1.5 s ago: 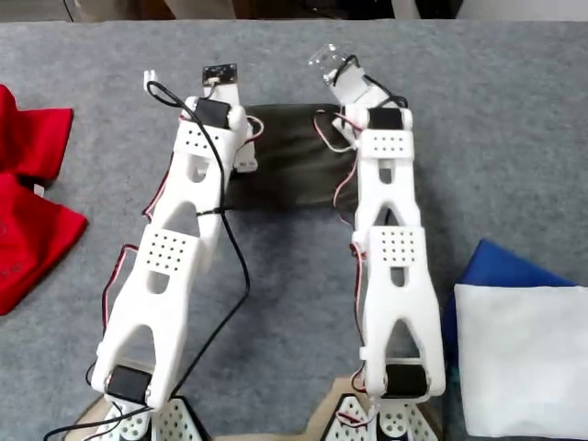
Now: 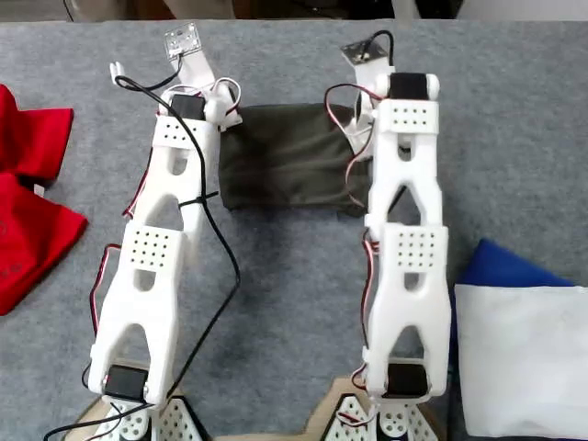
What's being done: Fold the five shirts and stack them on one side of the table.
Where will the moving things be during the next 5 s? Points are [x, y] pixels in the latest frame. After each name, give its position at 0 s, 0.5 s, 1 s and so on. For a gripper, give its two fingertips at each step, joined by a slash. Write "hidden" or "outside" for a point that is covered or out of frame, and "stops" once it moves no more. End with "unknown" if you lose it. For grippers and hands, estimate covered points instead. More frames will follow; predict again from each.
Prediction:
left gripper: [230, 129]/[219, 134] [236, 134]/[224, 138] [243, 140]/[230, 142] [231, 139]/[218, 142] [219, 138]/[207, 141] [210, 135]/[198, 139] [203, 131]/[191, 136] [198, 132]/[186, 138] [193, 132]/[181, 139] stops
right gripper: [359, 156]/[370, 152] [356, 175]/[367, 170] [353, 193]/[365, 188] [356, 192]/[368, 188] [359, 191]/[371, 187] [363, 176]/[375, 172] [362, 160]/[377, 159] [344, 178]/[364, 184] [327, 175]/[352, 190] [315, 157]/[342, 181] [311, 154]/[336, 181]

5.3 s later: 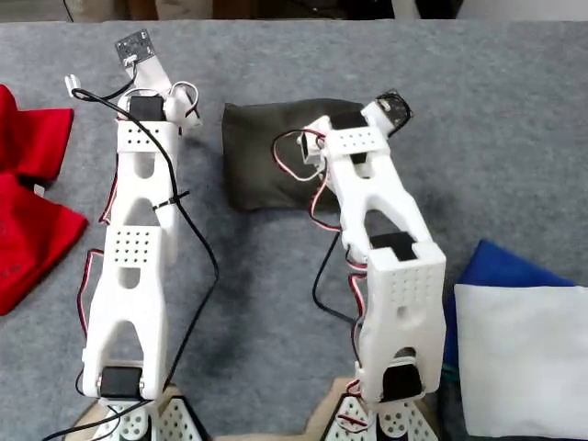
folded dark green shirt: [297, 154] [297, 147] [297, 140] [379, 182] [461, 225] [517, 265] [530, 298] [539, 321] [537, 331] [534, 338] [534, 338]
left gripper: [191, 131]/[179, 138] [191, 131]/[179, 138] [191, 131]/[179, 138] [191, 131]/[179, 138] [191, 131]/[179, 138] [191, 131]/[179, 138] [191, 131]/[179, 138] [191, 131]/[179, 138] [191, 131]/[179, 138] [191, 131]/[179, 138] [89, 149]/[71, 160]
right gripper: [314, 158]/[334, 180] [334, 164]/[342, 171] [338, 127]/[345, 134] [427, 173]/[433, 181] [516, 219]/[521, 228] [578, 274]/[582, 284] outside outside outside outside [413, 160]/[441, 171]

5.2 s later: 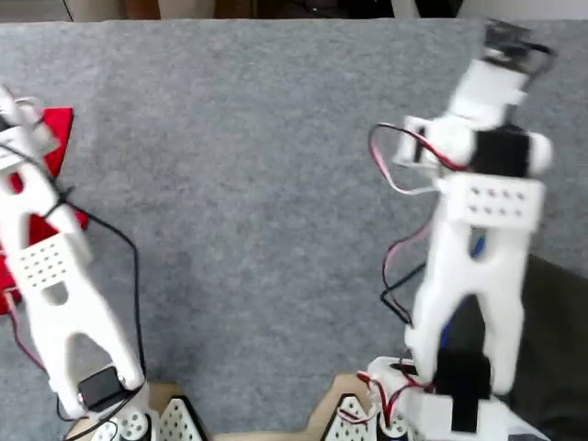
red shirt with grey logo: [24, 198] [23, 198] [23, 197] [26, 193] [41, 198] [128, 236] [181, 262] [183, 268] stops
left gripper: [48, 156]/[28, 169] outside outside [11, 178]/[4, 184] [75, 171]/[67, 174] [177, 235]/[166, 231] [175, 276]/[160, 275] [107, 266]/[88, 278] [70, 261]/[47, 280] [81, 260]/[54, 281] [93, 254]/[59, 277]
right gripper: [413, 160]/[441, 171] [387, 165]/[417, 174] [379, 170]/[411, 178] [379, 170]/[411, 178] [383, 171]/[414, 179] [397, 173]/[427, 182] [403, 174]/[432, 184] [398, 174]/[428, 183] [389, 175]/[419, 182] [375, 176]/[407, 181] [375, 176]/[407, 181]

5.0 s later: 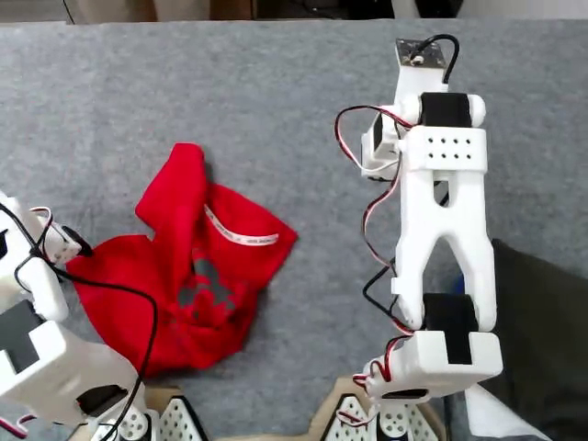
red shirt with grey logo: [185, 271] [184, 272] [180, 274] [178, 275] [178, 273] [184, 266] [186, 266] [186, 266] [190, 266] [196, 269] [204, 277]
left gripper: [93, 254]/[59, 277] [76, 266]/[66, 275] [59, 287]/[51, 293] [44, 305]/[36, 311] [35, 316]/[28, 322] [35, 316]/[28, 322] [40, 313]/[33, 321] [43, 312]/[36, 320] [48, 315]/[41, 322] [56, 322]/[48, 327] [63, 327]/[55, 331]
right gripper: [375, 176]/[407, 181] [375, 176]/[407, 181] [286, 162]/[314, 159] [230, 195]/[252, 188] [219, 208]/[236, 201] [277, 191]/[288, 188] [300, 198]/[311, 194] [223, 193]/[235, 188] [237, 200]/[249, 196] [260, 206]/[271, 202] [287, 215]/[298, 211]

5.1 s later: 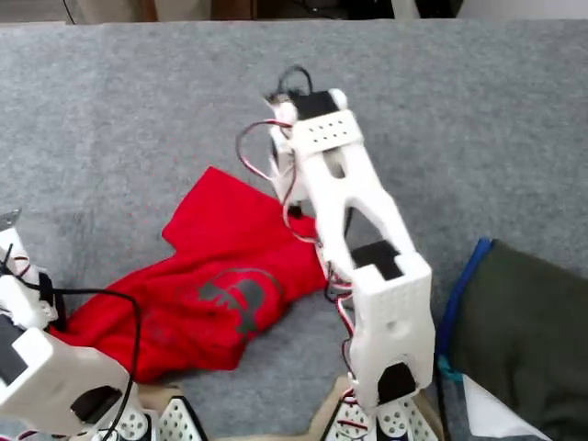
red shirt with grey logo: [206, 278] [206, 278] [206, 278] [206, 278] [206, 278] [208, 277] [204, 232] [241, 227] [279, 222] [287, 229] [267, 220]
left gripper: [64, 328]/[56, 332] [71, 331]/[62, 333] [71, 331]/[62, 333] [71, 331]/[62, 333] [71, 331]/[62, 333] [72, 331]/[63, 333] [61, 200]/[52, 208] outside outside outside outside
right gripper: [292, 217]/[303, 213] [216, 182]/[238, 175] [201, 188]/[225, 178] [205, 186]/[224, 178] [216, 185]/[225, 181] [230, 180]/[239, 176] [248, 101]/[259, 97] [381, 85]/[393, 82] [514, 69]/[527, 67] [562, 33]/[576, 31] [481, 9]/[495, 7]

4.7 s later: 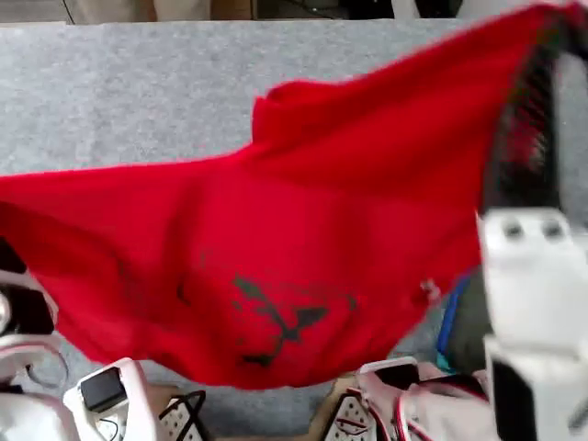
red shirt with grey logo: [283, 235] [256, 209] [233, 190] [228, 201] [222, 211] [226, 215] [230, 220] [232, 226] [234, 232] stops
left gripper: outside outside [44, 135]/[32, 138] [74, 163]/[64, 168] [104, 190]/[96, 198] [111, 196]/[103, 203] [117, 201]/[109, 209] [118, 206]/[109, 213] [118, 211]/[110, 218] stops
right gripper: [559, 13]/[573, 11] [430, 7]/[443, 5] [322, 14]/[333, 12] [295, 77]/[306, 74] [267, 140]/[278, 136] [271, 178]/[282, 175] [275, 208]/[286, 204] [279, 201]/[290, 197] [282, 193]/[294, 190] stops

